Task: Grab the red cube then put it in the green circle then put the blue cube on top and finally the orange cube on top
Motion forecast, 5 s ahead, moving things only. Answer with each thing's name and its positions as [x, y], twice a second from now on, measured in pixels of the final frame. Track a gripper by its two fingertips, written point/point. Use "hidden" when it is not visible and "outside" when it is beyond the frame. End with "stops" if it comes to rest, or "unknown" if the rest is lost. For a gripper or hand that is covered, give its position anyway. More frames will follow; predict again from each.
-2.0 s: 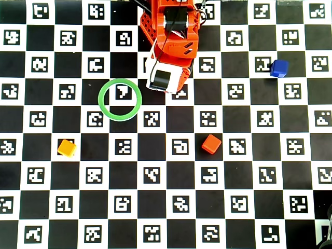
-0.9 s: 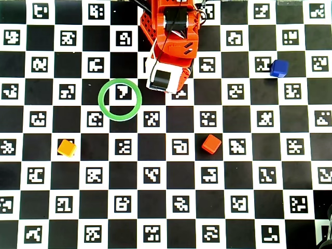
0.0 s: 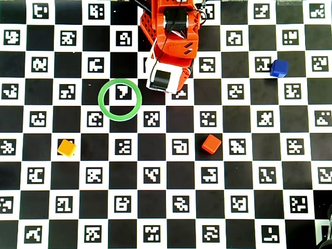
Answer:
red robot gripper: [173, 72]/[171, 68] [173, 72]/[171, 68] [173, 73]/[171, 69] [174, 76]/[172, 71] [182, 85]/[177, 76] [210, 99]/[195, 82] [228, 120]/[207, 100] [241, 138]/[217, 115] [237, 145]/[213, 122] [232, 153]/[209, 129] [228, 158]/[207, 135]

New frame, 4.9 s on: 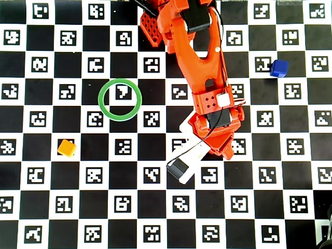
red robot gripper: [229, 159]/[206, 135] [226, 155]/[207, 136] [218, 148]/[208, 137] [216, 148]/[206, 136] [203, 141]/[193, 129] [167, 125]/[160, 111] [142, 108]/[139, 92] [132, 106]/[130, 91] [126, 108]/[125, 92] stops

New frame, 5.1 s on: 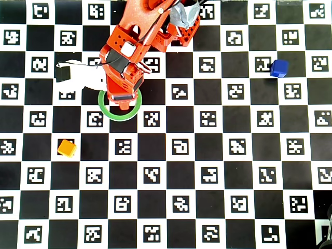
red robot gripper: [125, 109]/[123, 93] [123, 116]/[121, 90] [122, 120]/[120, 89] [117, 118]/[118, 84] [128, 118]/[130, 84] [169, 123]/[165, 88] [239, 120]/[220, 90] [284, 96]/[260, 74] [290, 91]/[263, 73] [296, 86]/[266, 72] [296, 75]/[265, 64]

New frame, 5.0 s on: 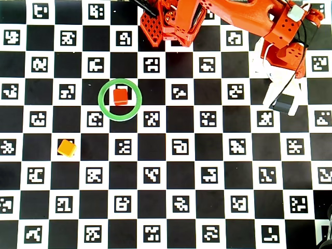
blue cube: hidden [279, 68] [277, 68] [274, 68] [271, 69] [266, 73] [260, 76] [249, 82] hidden [170, 102] [136, 93]
red robot gripper: [296, 75]/[265, 64] [293, 72]/[265, 64] [288, 71]/[265, 64] [284, 71]/[265, 65] [279, 71]/[263, 66] [273, 75]/[258, 69] [268, 79]/[253, 72] [253, 89]/[239, 81] [228, 103]/[217, 92] [176, 112]/[170, 97] [136, 104]/[133, 88]

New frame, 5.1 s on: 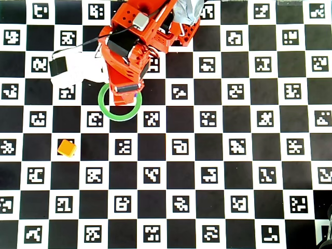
blue cube: [129, 91] [124, 92] [122, 93] stops
red robot gripper: [128, 102]/[126, 86] [122, 103]/[121, 87] [120, 105]/[119, 88] [119, 106]/[118, 89] [119, 105]/[118, 88] [119, 105]/[118, 88] [120, 117]/[119, 86] [122, 119]/[119, 84] [117, 118]/[114, 82] [99, 128]/[102, 93] [83, 151]/[90, 118]

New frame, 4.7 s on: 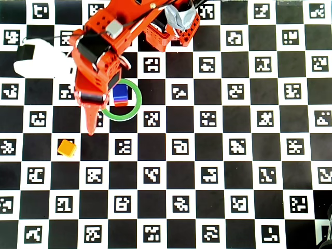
red robot gripper: [91, 135]/[95, 100] [77, 162]/[86, 130] [68, 166]/[79, 135] [58, 169]/[71, 139] [56, 172]/[70, 141] [56, 172]/[69, 142] [58, 168]/[69, 143] [61, 164]/[69, 144] [63, 158]/[70, 142] [72, 147]/[78, 131] [92, 133]/[97, 117]

